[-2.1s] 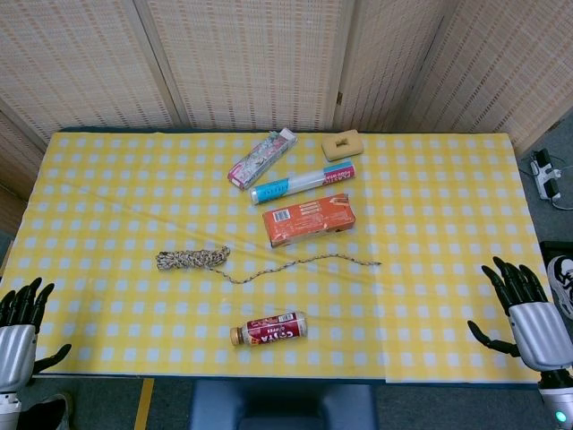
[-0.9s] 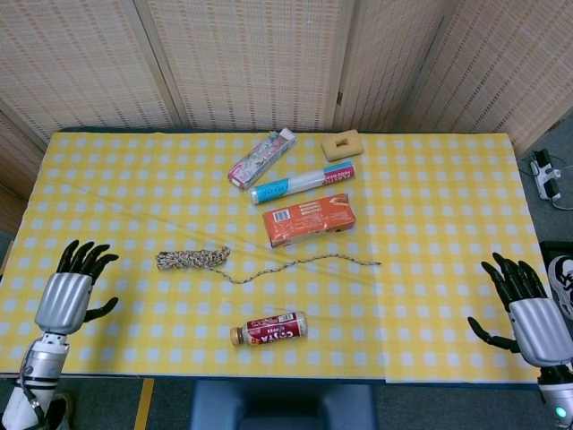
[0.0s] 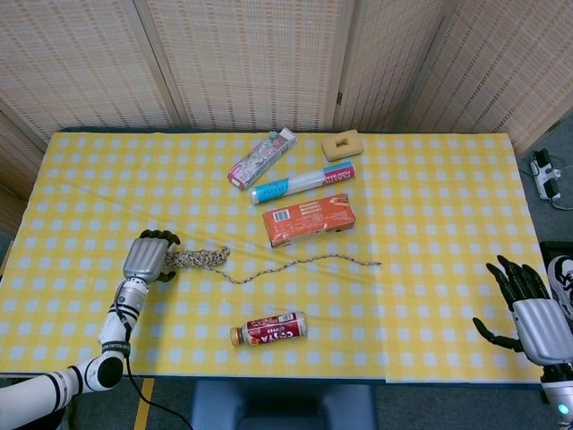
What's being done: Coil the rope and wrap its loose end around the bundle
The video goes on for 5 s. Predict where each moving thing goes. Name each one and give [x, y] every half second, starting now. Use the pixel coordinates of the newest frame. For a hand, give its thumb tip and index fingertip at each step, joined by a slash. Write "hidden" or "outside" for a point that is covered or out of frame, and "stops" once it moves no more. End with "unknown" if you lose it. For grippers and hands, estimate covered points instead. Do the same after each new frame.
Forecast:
speckled rope bundle: [215, 260] [215, 260] [216, 259] [217, 257] [218, 262] [218, 268] [218, 272] [217, 272] [215, 271] [214, 270] [216, 266]
left robot hand: [175, 272]/[179, 244] [181, 270]/[184, 250] [183, 267]/[184, 252] [186, 268]/[187, 254] [187, 274]/[188, 261] [187, 280]/[188, 266] [187, 284]/[189, 270] [187, 285]/[188, 271] [186, 285]/[187, 269] [184, 283]/[185, 268] [186, 280]/[187, 265]
right robot hand: [475, 319]/[487, 264] [472, 317]/[484, 263] [475, 317]/[487, 263] [473, 314]/[483, 261] [440, 298]/[439, 257] [403, 281]/[397, 255] [376, 271]/[371, 252] [366, 270]/[363, 257] [362, 266]/[361, 259] stops

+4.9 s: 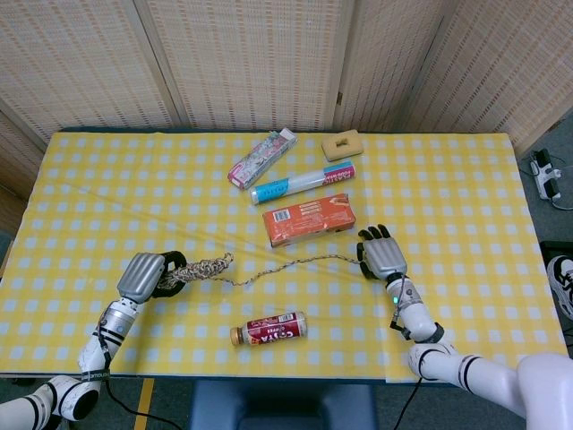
speckled rope bundle: [215, 268] [223, 261] [235, 265] [268, 294] [296, 305] [263, 244] [233, 228] [244, 252] [266, 282] [273, 281] [241, 244]
left robot hand: [184, 281]/[185, 267] [194, 275]/[195, 259] [215, 277]/[216, 260] [258, 304]/[261, 286] [282, 320]/[286, 298] [252, 269]/[246, 238] [225, 244]/[218, 216] [232, 265]/[230, 242] [252, 295]/[254, 275] [257, 298]/[260, 274] [229, 266]/[227, 233]
right robot hand: [362, 263]/[360, 260] [356, 264]/[355, 261] [322, 283]/[319, 279] [277, 276]/[272, 271] [313, 236]/[311, 232] [358, 245]/[355, 241] [356, 274]/[354, 271] [308, 282]/[304, 278] [285, 264]/[280, 260] [312, 250]/[308, 246] [336, 271]/[331, 268]

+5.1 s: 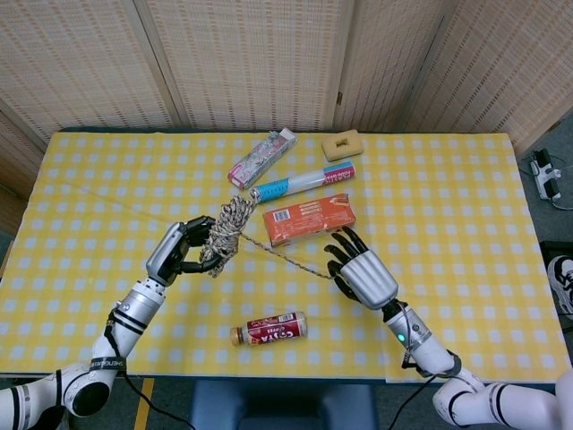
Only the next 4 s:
speckled rope bundle: [232, 235] [222, 230] [227, 246] [251, 275] [273, 289] [285, 293] [280, 279] [256, 258] [239, 252]
left robot hand: [220, 257]/[217, 223] [210, 247]/[206, 219] [214, 262]/[212, 241] [240, 287]/[242, 266] [258, 305]/[261, 281] [265, 312]/[271, 286] [260, 302]/[265, 273] [239, 281]/[241, 251] [225, 273]/[226, 245]
right robot hand: [337, 279]/[332, 275] [334, 291]/[329, 288] [300, 282]/[295, 278] [267, 272]/[262, 268] [282, 252]/[278, 247] [306, 246]/[302, 241] [310, 260]/[304, 253] [325, 268]/[311, 243] [398, 289]/[389, 244]

